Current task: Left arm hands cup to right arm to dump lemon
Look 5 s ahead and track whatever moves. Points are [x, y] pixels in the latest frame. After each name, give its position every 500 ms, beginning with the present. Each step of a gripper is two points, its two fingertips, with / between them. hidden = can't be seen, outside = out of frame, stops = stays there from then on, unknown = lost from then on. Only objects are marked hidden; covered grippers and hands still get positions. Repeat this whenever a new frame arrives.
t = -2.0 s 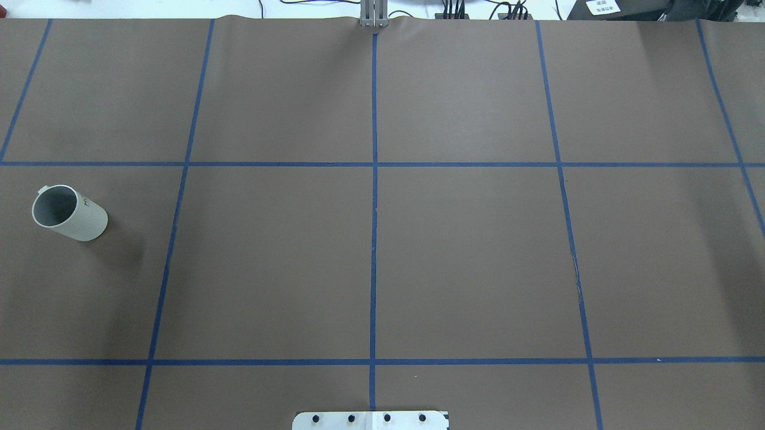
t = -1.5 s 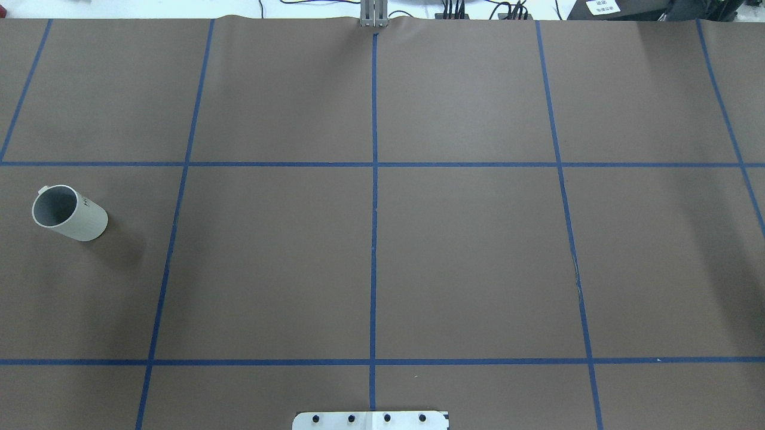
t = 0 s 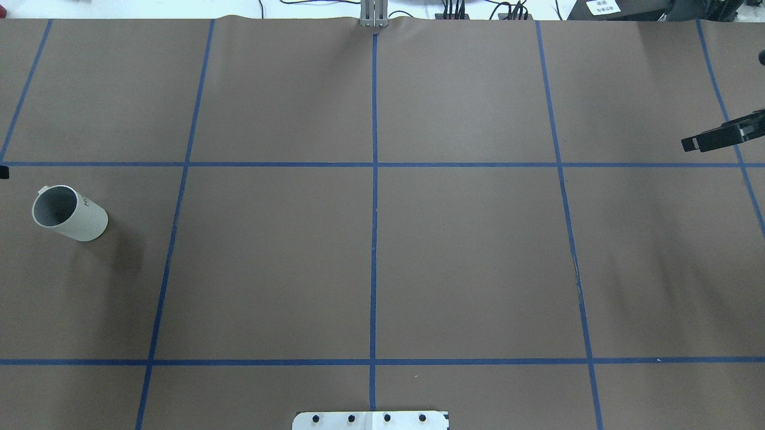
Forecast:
white mug: [69, 213] [69, 213] [71, 212] [83, 204] [119, 176] [164, 140] [223, 92] [283, 68] [321, 79] [333, 88] [338, 97]
robot's left gripper: outside/[6, 172] [3, 206]/[44, 199] [24, 211]/[54, 207] [47, 207]/[49, 207] [77, 184]/[79, 184] [143, 126]/[145, 125] [193, 87]/[195, 87] [253, 63]/[256, 62] [291, 78]/[293, 77] [304, 93]/[306, 92] [310, 100]/[312, 99]
robot's right gripper: [685, 145]/[723, 130] [674, 150]/[711, 134] [674, 150]/[711, 134] [673, 150]/[710, 134] [642, 126]/[676, 105] [575, 93]/[604, 65] [445, 100]/[479, 65] [363, 125]/[400, 89] [337, 147]/[375, 110] stops

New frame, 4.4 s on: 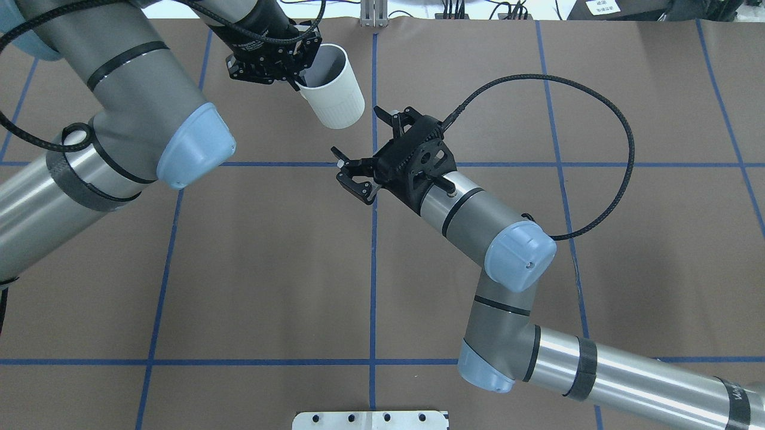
white mug: [331, 86] [337, 95] [345, 102] [353, 109] [360, 115] [359, 117] [359, 119] [363, 116] [393, 104] [418, 102] [491, 87]
robot's left gripper: [302, 89]/[304, 88] [308, 98]/[311, 97] [315, 105]/[317, 104] [320, 110]/[322, 109] [327, 116]/[329, 115] [331, 120]/[333, 119] [319, 121]/[344, 111] [250, 87]/[310, 74] [140, 64]/[202, 69] [31, 46]/[90, 65] outside
robot's right gripper: [335, 150]/[374, 113] [337, 150]/[376, 114] [339, 150]/[378, 114] [342, 146]/[382, 111] [343, 146]/[383, 111] [343, 146]/[382, 112] [341, 147]/[378, 115] [349, 137]/[388, 108] [376, 126]/[416, 103] [411, 130]/[449, 109] [471, 113]/[510, 95]

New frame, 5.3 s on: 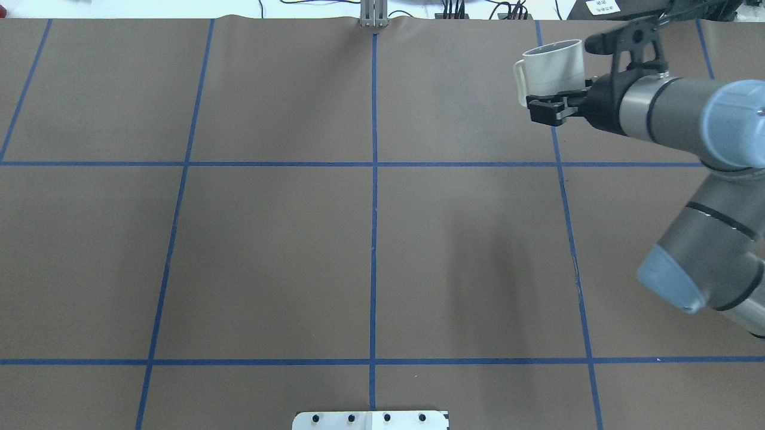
white mug: [552, 73] [699, 85] [756, 136] hidden hidden hidden hidden hidden hidden hidden hidden
robot's right gripper: [532, 102]/[574, 86] [663, 106]/[705, 93] outside outside outside outside outside outside outside outside outside

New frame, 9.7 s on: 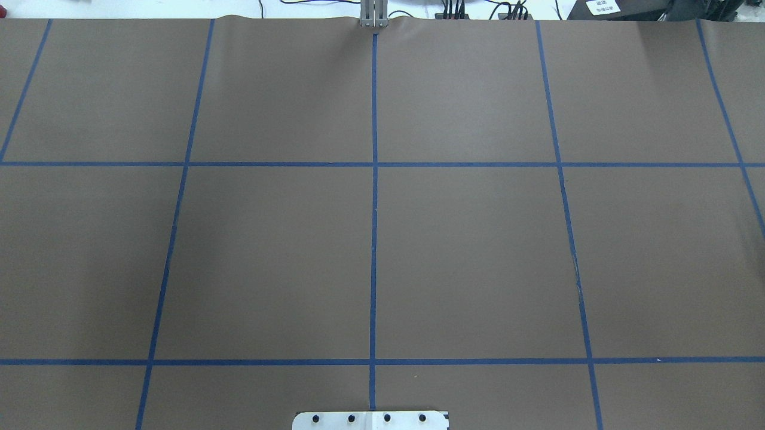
white mug: hidden hidden hidden hidden [596, 41] [491, 59] [429, 67] [394, 66] [370, 67] [366, 83] [363, 97]
robot's left gripper: outside outside outside outside outside outside [75, 45]/[119, 37] [172, 48]/[216, 27] [246, 63]/[290, 37] [291, 80]/[318, 63] [298, 83]/[320, 68]
robot's right gripper: outside outside outside [717, 54]/[749, 39] [565, 67]/[599, 52] [464, 83]/[501, 67] [410, 90]/[450, 75] [371, 94]/[411, 79] [354, 90]/[393, 74] [351, 104]/[392, 89] [349, 118]/[390, 103]

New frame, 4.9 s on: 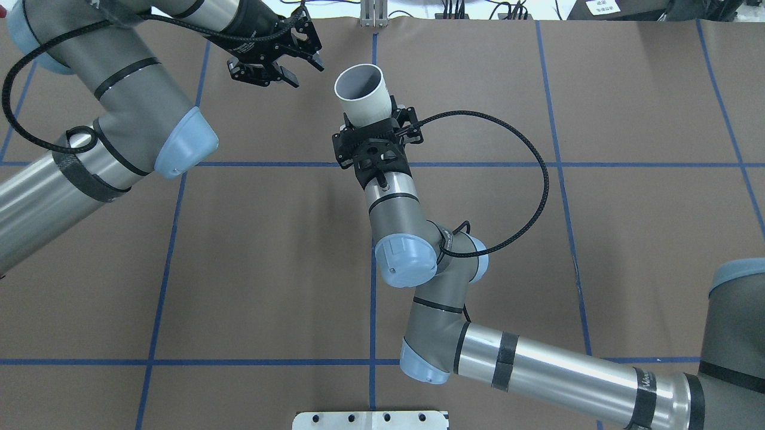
white mug: [363, 97] [360, 99] [357, 102] [354, 105] [352, 107] [351, 107] [351, 107] [351, 106] stops
robot's left gripper: [297, 82]/[320, 67] [307, 93]/[328, 80] [315, 102]/[334, 90] [316, 103]/[334, 92] [317, 105]/[333, 95] [318, 105]/[332, 97] [319, 106]/[331, 98] [323, 103]/[327, 101] stops
robot's right gripper: [350, 116]/[390, 101] [347, 120]/[387, 104] [345, 122]/[385, 105] [341, 124]/[382, 107] [341, 126]/[381, 109] [341, 127]/[380, 108] [341, 126]/[380, 106] [342, 126]/[380, 104] [347, 136]/[390, 112] [352, 151]/[394, 126] [355, 184]/[396, 156]

